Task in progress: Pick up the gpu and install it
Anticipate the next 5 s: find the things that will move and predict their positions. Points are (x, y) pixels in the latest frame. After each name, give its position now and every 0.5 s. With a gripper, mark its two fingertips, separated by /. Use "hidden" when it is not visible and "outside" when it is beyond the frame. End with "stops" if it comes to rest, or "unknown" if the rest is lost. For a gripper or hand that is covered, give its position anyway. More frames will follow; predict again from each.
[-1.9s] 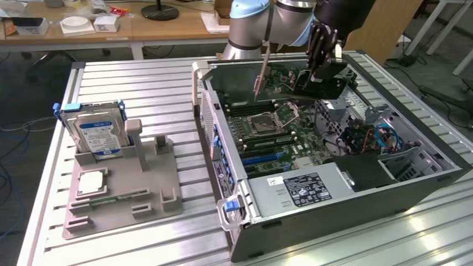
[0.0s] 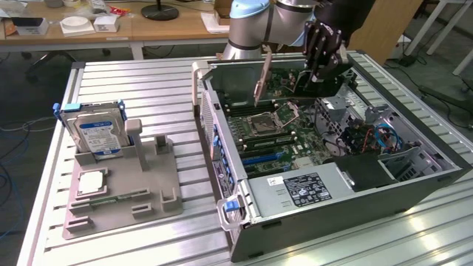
graphics card: (300, 84) (300, 86) (299, 87) (299, 88) (298, 90) (296, 94) (294, 98) (291, 101) (290, 103) (287, 107) (285, 109)
gripper: (306, 84)/(309, 90) (306, 84)/(309, 90) (305, 84)/(309, 90) (304, 88)/(308, 93) (303, 90)/(306, 96) (301, 94)/(305, 99) (300, 97)/(304, 103) (296, 100)/(299, 106) (294, 102)/(298, 108) (293, 104)/(297, 110) (290, 107)/(293, 113)

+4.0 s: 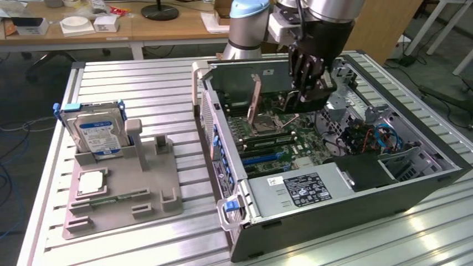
graphics card: (290, 103) (287, 107) (285, 109) (281, 111) (280, 114) (281, 117) (278, 121) (275, 124) (274, 126) stops
gripper: (294, 102)/(298, 108) (293, 104)/(297, 110) (290, 107)/(293, 113) (286, 108)/(290, 114) (285, 111)/(288, 117) (285, 114)/(289, 120) (282, 117)/(286, 123) (280, 120)/(283, 126) (278, 123)/(281, 129) (277, 126)/(280, 132) (276, 127)/(279, 133)

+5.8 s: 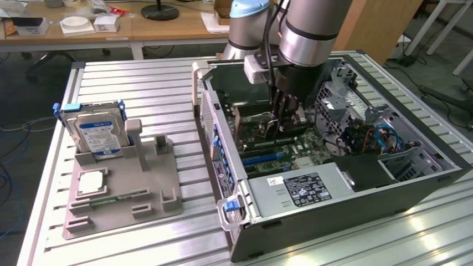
graphics card: (271, 132) (271, 132) (271, 134) (270, 134) (269, 135) (268, 137) (267, 138) (266, 139) (265, 141) stops
gripper: (275, 129)/(279, 135) (276, 131)/(279, 137) (275, 132)/(278, 138) (274, 133)/(277, 139) (273, 134)/(276, 140) (273, 136)/(276, 142) (272, 137)/(275, 143) (271, 138)/(274, 145) (270, 140)/(273, 146) stops

